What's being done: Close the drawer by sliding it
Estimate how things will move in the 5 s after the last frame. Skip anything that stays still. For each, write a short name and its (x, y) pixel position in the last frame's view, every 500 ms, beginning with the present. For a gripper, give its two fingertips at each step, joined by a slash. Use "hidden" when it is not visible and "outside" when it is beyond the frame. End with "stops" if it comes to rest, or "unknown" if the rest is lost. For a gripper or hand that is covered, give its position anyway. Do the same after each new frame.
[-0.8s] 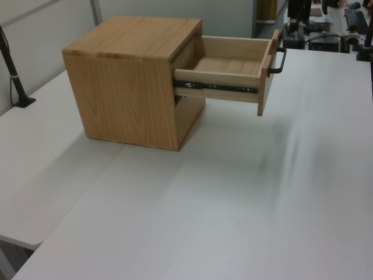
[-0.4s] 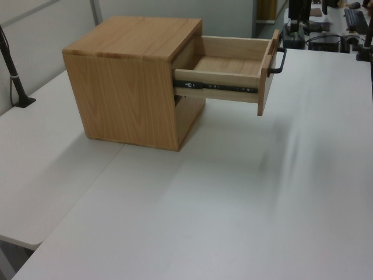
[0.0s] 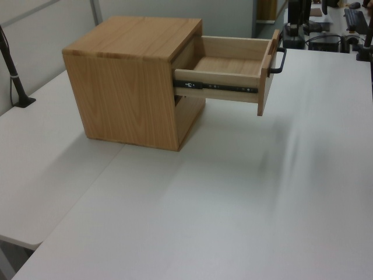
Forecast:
wooden drawer with black handle: (230, 70) (230, 70) (224, 70) (202, 68) (180, 66) (160, 65) (152, 64) (149, 64) stops
gripper: (300, 26)/(295, 37) (306, 52)/(307, 57) (286, 66)/(286, 66) (255, 65)/(255, 65) (228, 68)/(228, 68) (203, 73)/(203, 73) (192, 75)/(191, 75) (185, 73)/(185, 73) (189, 70)/(189, 70) (254, 52)/(250, 58) (282, 41)/(276, 53)

